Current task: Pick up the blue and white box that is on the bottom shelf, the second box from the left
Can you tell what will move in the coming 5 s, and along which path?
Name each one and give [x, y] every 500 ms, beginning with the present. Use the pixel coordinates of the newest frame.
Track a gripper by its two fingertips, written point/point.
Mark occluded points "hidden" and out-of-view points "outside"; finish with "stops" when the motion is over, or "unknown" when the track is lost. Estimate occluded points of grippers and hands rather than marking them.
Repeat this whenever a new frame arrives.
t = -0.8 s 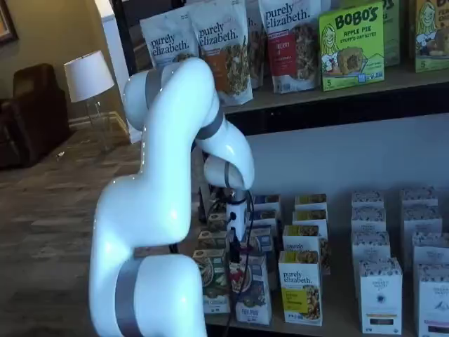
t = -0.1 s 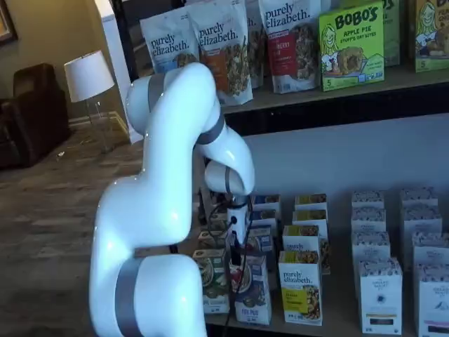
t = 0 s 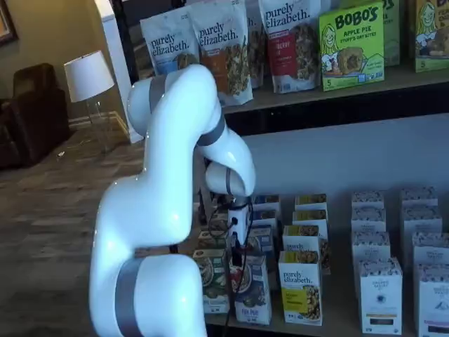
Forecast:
gripper: [238, 263]/[243, 243] [241, 265]/[246, 246] [243, 265]/[249, 246] [245, 268]/[250, 249] [246, 269]/[251, 250] [246, 272]/[251, 254] [245, 277]/[250, 259] [246, 280]/[250, 263] [246, 280]/[250, 266] [245, 280]/[249, 267] [246, 280]/[249, 270]

